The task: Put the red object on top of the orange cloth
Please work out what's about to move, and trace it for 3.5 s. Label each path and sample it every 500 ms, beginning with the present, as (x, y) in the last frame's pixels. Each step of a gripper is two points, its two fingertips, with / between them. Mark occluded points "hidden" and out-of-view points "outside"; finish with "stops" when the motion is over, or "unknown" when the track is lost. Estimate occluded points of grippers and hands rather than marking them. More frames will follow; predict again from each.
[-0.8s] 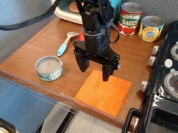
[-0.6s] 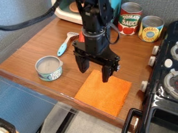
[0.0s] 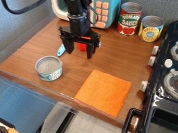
red bell pepper: (85, 41) (86, 41) (86, 41) (87, 41) (88, 41) (95, 58) (102, 74) (108, 91)
black robot gripper: (69, 54)/(89, 58) (71, 43)/(90, 45) (74, 44)/(92, 46) (77, 45)/(94, 47) (80, 46)/(95, 48) (86, 61)/(102, 66) (91, 77)/(109, 84) (97, 93)/(116, 102)

